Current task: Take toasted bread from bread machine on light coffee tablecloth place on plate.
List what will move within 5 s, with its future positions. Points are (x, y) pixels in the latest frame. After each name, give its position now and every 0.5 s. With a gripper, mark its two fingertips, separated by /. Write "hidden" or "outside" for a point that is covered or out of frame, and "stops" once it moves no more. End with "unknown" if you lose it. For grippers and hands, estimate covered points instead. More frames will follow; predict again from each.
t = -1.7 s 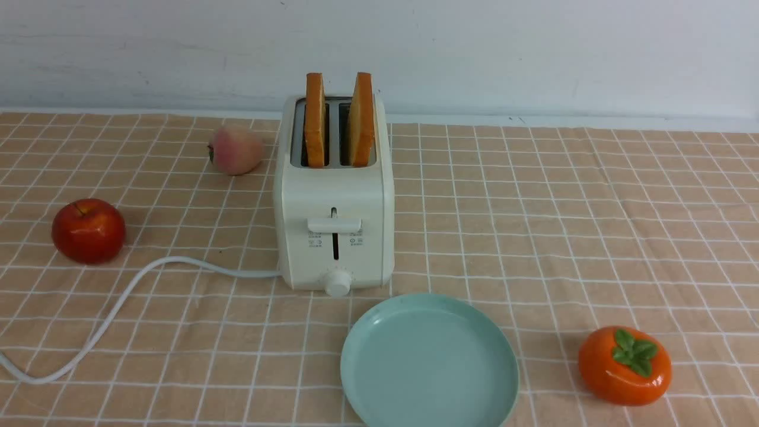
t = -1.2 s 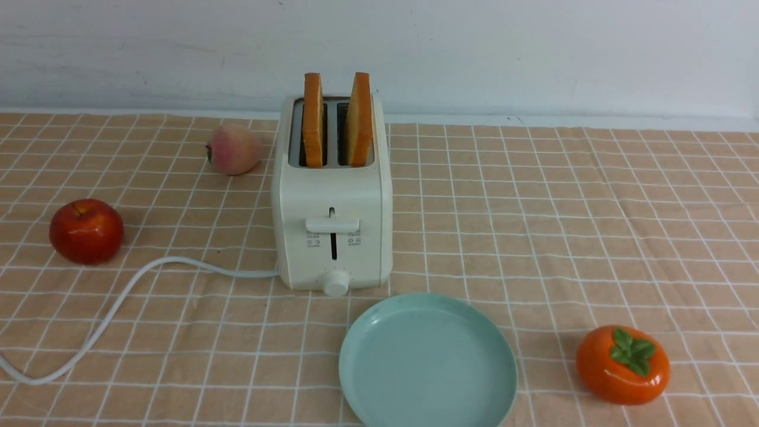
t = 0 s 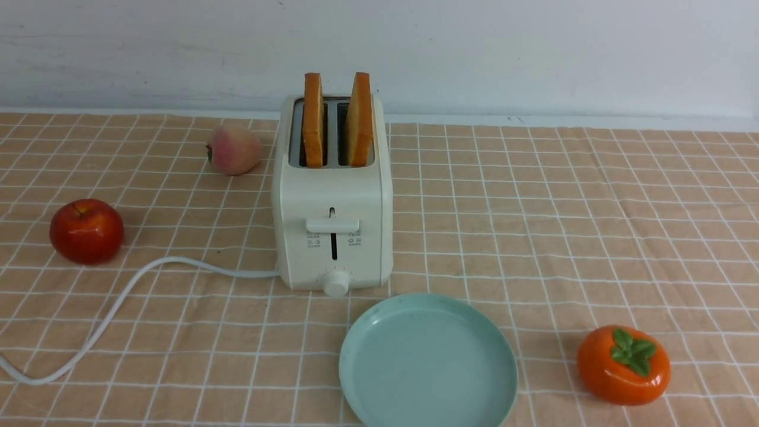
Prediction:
toasted bread slice: (359, 126) (359, 126) (359, 126) (359, 126) (359, 126) (359, 126) (359, 126) (359, 126) (384, 99) (498, 31) (541, 197)
robot's left gripper: outside outside/(11, 406) outside outside outside (14, 341)/(45, 325) (30, 285)/(64, 275) (30, 290)/(64, 280) (36, 291)/(70, 281) (49, 291)/(82, 280) (53, 295)/(85, 283)
robot's right gripper: outside outside outside outside (713, 225)/(741, 234) (438, 135)/(464, 138) (338, 116)/(373, 120) (346, 113)/(379, 116) (357, 118)/(367, 118) outside (538, 197)/(550, 199)

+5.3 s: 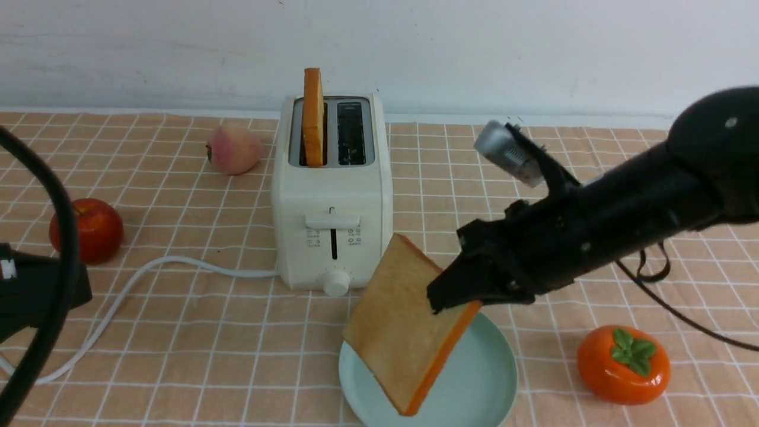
toasted bread slice: (412, 324) (421, 359) (428, 363) (428, 363) (428, 363) (428, 363) (428, 363) (431, 363) (441, 363) stops
toasted bread slice: (313, 122) (313, 122) (313, 122) (308, 111) (303, 101) (298, 90) (333, 140) (430, 339) (424, 354) (413, 366) (413, 366)
robot's left gripper: (54, 296)/(86, 284) (62, 297)/(93, 285) (91, 244)/(127, 231) (218, 136)/(281, 124) (295, 127)/(349, 126) (288, 70)/(297, 71) (327, 176)/(337, 176) (413, 356)/(422, 353) (386, 348)/(449, 347) (209, 416)/(241, 420) (100, 389)/(100, 389)
robot's right gripper: (430, 299)/(439, 301) (425, 324)/(455, 324) (551, 166)/(602, 157) (666, 171)/(704, 149) (675, 193)/(711, 166) (683, 209)/(717, 181) (685, 213)/(718, 182) (685, 214)/(718, 183) (689, 226)/(720, 194) (696, 224)/(729, 194) outside

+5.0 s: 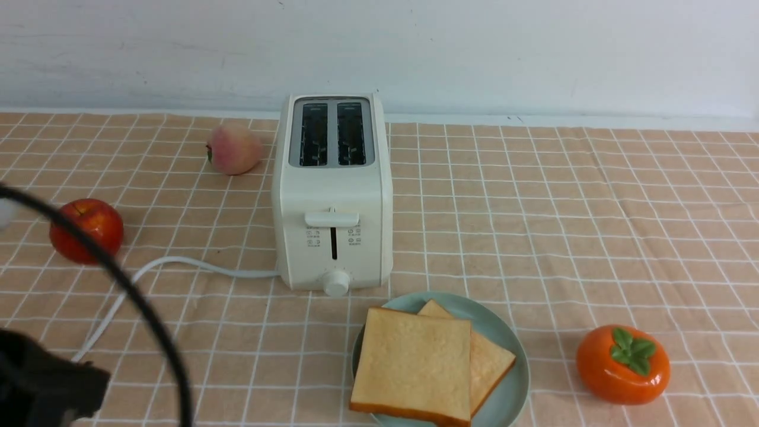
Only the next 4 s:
robot's left gripper: (100, 389)/(100, 389) outside outside outside outside outside stops

